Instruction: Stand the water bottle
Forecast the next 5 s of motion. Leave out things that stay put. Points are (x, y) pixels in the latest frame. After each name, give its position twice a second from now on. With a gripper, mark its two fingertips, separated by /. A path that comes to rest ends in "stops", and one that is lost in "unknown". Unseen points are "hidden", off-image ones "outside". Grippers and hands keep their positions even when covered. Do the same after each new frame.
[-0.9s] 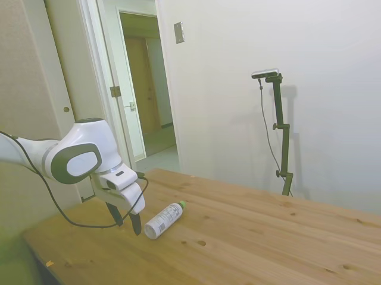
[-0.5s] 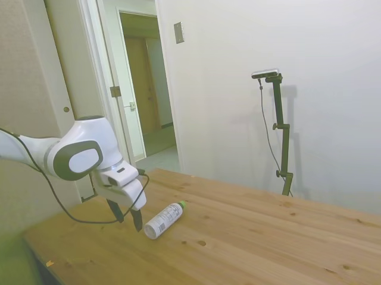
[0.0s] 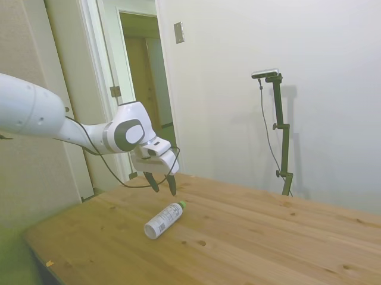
white water bottle with green cap: (164, 220) (164, 220) (164, 220) (164, 220) (166, 221) (165, 219) (177, 207) (197, 190) (217, 183) (229, 176) (229, 179)
gripper: (173, 194)/(157, 191) (187, 203)/(173, 200) (191, 209)/(176, 206) (192, 211)/(178, 208) (190, 211)/(180, 209) (187, 212)/(183, 211) (192, 184)/(189, 183) (213, 162)/(211, 161) (223, 161)/(220, 160) (233, 152)/(231, 151) (231, 159)/(229, 157)

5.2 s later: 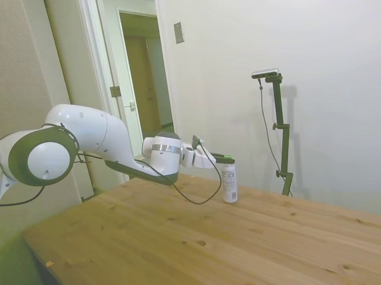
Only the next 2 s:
gripper: (231, 160)/(229, 159) (232, 163)/(229, 160) (228, 158)/(222, 152) (198, 179)/(190, 172) (164, 204)/(154, 199)

